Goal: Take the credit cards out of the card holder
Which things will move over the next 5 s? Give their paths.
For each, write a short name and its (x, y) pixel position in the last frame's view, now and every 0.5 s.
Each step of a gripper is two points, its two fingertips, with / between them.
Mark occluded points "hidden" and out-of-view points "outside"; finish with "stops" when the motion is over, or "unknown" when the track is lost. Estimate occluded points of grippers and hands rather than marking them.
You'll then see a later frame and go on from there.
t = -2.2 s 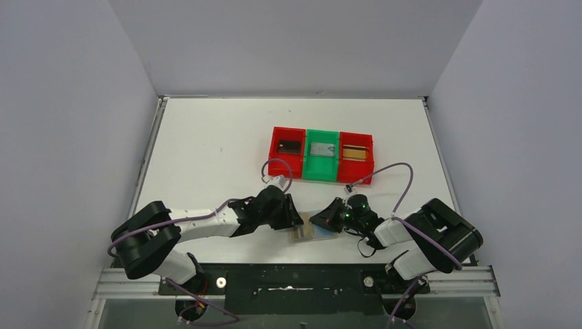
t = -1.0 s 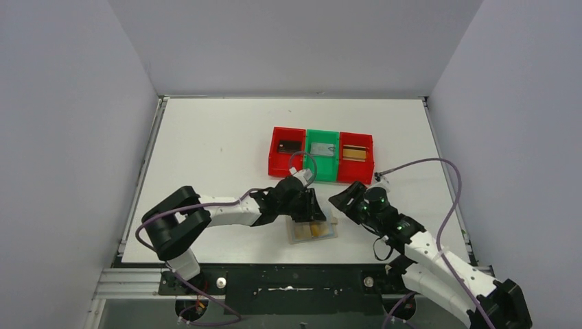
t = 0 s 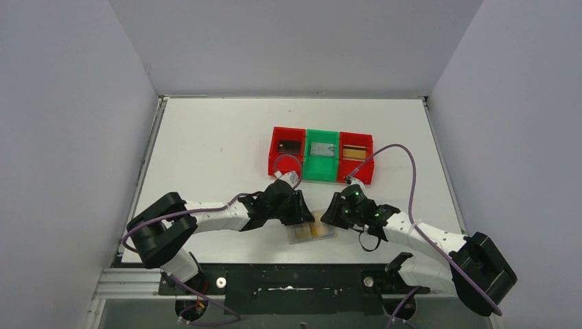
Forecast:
gold card: (318, 224) (318, 224) (318, 224) (318, 223) (317, 223) (317, 224) (313, 225) (308, 227) (305, 227) (299, 217) (294, 209)
robot's left gripper: (308, 221)/(314, 220) (309, 223)/(315, 222) (310, 222)/(316, 220) (309, 216)/(317, 214) (310, 217)/(311, 216) (310, 217)/(310, 217) (306, 220)/(306, 220) (303, 221)/(303, 221) (299, 221)/(299, 221) (290, 206)/(290, 206) (286, 204)/(286, 204)
robot's right gripper: (322, 219)/(326, 220) (324, 220)/(328, 221) (325, 220)/(327, 221) (325, 220)/(326, 220) (325, 220)/(325, 220) (325, 220)/(325, 220) (325, 220)/(325, 220) (325, 219)/(326, 220) (320, 206)/(330, 211) (307, 202)/(317, 204) (296, 204)/(302, 203)

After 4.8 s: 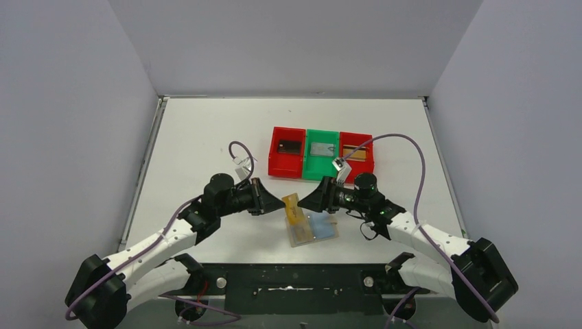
gold card: (293, 209) (296, 210) (315, 189) (335, 168) (352, 151) hidden hidden hidden hidden hidden hidden
robot's left gripper: (285, 204)/(285, 204) (288, 204)/(288, 204) (285, 202)/(285, 202) (272, 196)/(280, 195) (261, 199)/(271, 197) (261, 199)/(271, 197) stops
robot's right gripper: (298, 203)/(306, 203) (296, 204)/(298, 203) (297, 202)/(298, 202) (311, 187)/(311, 187) (358, 149)/(358, 149) (364, 150)/(364, 150) (353, 147)/(353, 147) (352, 147)/(352, 147) (349, 149)/(349, 147) (352, 154)/(352, 149) (349, 145)/(355, 132)

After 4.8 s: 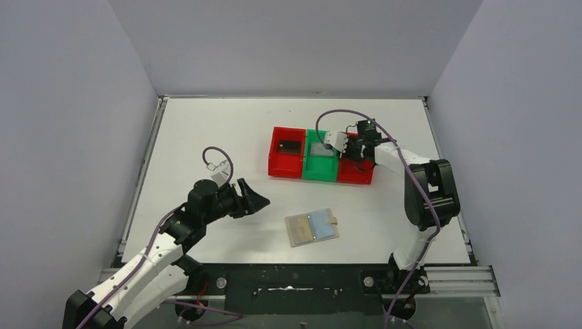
robot's left gripper: (258, 203)/(268, 201) (257, 201)/(268, 198) (258, 205)/(269, 200) (262, 211)/(272, 207) (267, 216)/(276, 213) (280, 224)/(289, 222) (288, 225)/(297, 225) (286, 229)/(296, 229) (290, 230)/(293, 230) stops
robot's right gripper: (352, 152)/(353, 147) (333, 139)/(352, 130) (309, 205)/(323, 207) (299, 221)/(310, 223) (295, 229)/(301, 231) (300, 223)/(307, 225) (303, 224)/(307, 226) (302, 225)/(307, 227) (303, 226)/(307, 229) (308, 226)/(312, 229) (309, 227)/(311, 228)

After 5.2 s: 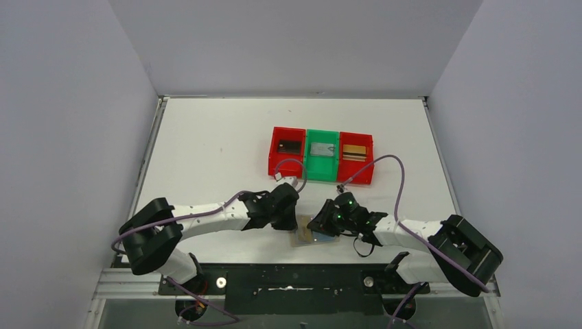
gold card with black stripe: (305, 229) (306, 230) (306, 230) (306, 229) (308, 227) hidden hidden hidden (334, 233) (329, 231) (317, 226)
robot's left gripper: (297, 227)/(297, 227) (298, 227)/(298, 227) (298, 227)/(298, 227) (297, 227)/(297, 227) (296, 226)/(297, 226) (293, 219)/(304, 219) (315, 226)/(324, 227) (324, 226)/(329, 227) (335, 227)/(339, 228) (303, 214)/(309, 214) (293, 217)/(300, 216)
robot's right gripper: (308, 227)/(310, 228) (304, 225)/(310, 228) (299, 227)/(305, 229) (299, 230)/(301, 231) (300, 229)/(300, 229) (308, 224)/(308, 224) (318, 226)/(318, 226) (325, 226)/(330, 230) (352, 215)/(360, 223) (338, 225)/(344, 229) (322, 220)/(323, 221)

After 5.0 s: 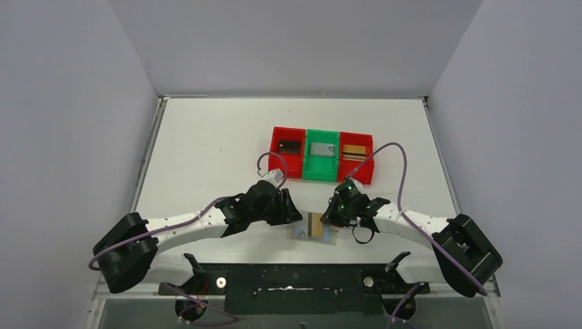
gold card with black stripe: (316, 225) (316, 225) (316, 225) (316, 225) (315, 225) (314, 224) (311, 223) (301, 218) (290, 210) (287, 205) (292, 202)
robot's left gripper: (294, 218)/(301, 217) (303, 227)/(310, 226) (309, 227)/(310, 227) (309, 228)/(309, 228) (306, 228)/(307, 227) (308, 227)/(312, 226) (307, 227)/(307, 227) (297, 219)/(297, 219) (284, 212)/(284, 212) (280, 212)/(280, 212) (287, 207)/(287, 207)
robot's right gripper: (322, 220)/(323, 220) (322, 220)/(323, 220) (322, 220)/(323, 220) (323, 219)/(324, 220) (324, 220)/(325, 220) (324, 220)/(325, 220) (324, 220)/(325, 220) (327, 217)/(330, 218) (308, 217)/(311, 218) (313, 219)/(315, 220) (309, 199)/(318, 202)

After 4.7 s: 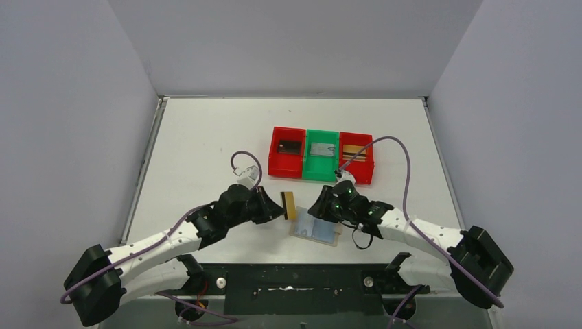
gold card with black stripe: (288, 205) (295, 199) (297, 199) (299, 198) (300, 197) (323, 175) (346, 153) (351, 151) (352, 154) hidden hidden
robot's left gripper: (284, 210)/(284, 210) (289, 205)/(289, 205) (295, 203)/(295, 203) (294, 204)/(294, 204) (294, 203)/(294, 203) (283, 204)/(292, 203) (269, 202)/(284, 199) (254, 199)/(270, 196) (248, 202)/(265, 198) stops
robot's right gripper: (309, 212)/(314, 213) (305, 195)/(314, 198) (299, 193)/(303, 193) (300, 195)/(301, 195) (301, 194)/(302, 194) (309, 188)/(309, 188) (349, 158)/(349, 158) (366, 150)/(366, 150) (355, 147)/(355, 147) (354, 152)/(354, 152) (353, 147)/(353, 147)

